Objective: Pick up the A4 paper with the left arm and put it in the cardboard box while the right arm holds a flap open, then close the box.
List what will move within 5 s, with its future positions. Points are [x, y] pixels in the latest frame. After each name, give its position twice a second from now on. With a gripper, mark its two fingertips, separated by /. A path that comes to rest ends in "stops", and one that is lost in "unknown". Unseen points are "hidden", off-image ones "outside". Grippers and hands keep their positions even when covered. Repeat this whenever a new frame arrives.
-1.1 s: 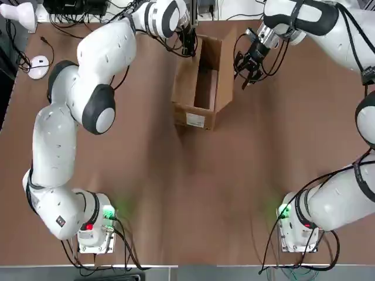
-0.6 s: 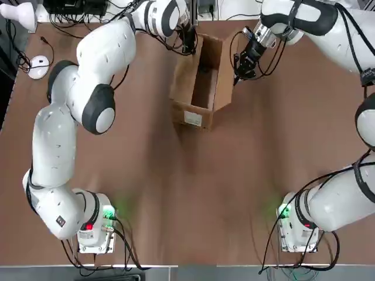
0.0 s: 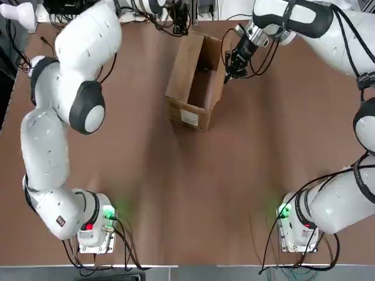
left gripper: [182, 36]/[186, 35] [148, 24]/[151, 25] outside outside outside outside outside outside outside outside outside
right gripper: [224, 82]/[226, 84] [213, 81]/[215, 83] [204, 85]/[206, 87] [202, 86]/[204, 88] [201, 88]/[203, 90] [200, 88]/[203, 90] [200, 88]/[203, 90] [200, 88]/[203, 90] [203, 78]/[210, 84] [207, 65]/[220, 76] [235, 38]/[251, 50]

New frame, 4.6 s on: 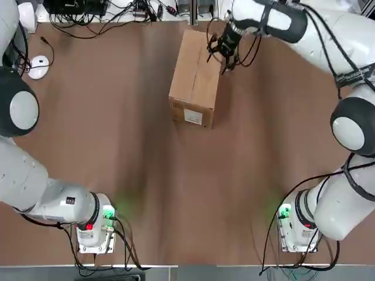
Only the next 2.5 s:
right gripper: [207, 62]/[222, 74] [242, 31]/[258, 44] [279, 6]/[297, 17] [313, 1]/[335, 7] outside outside

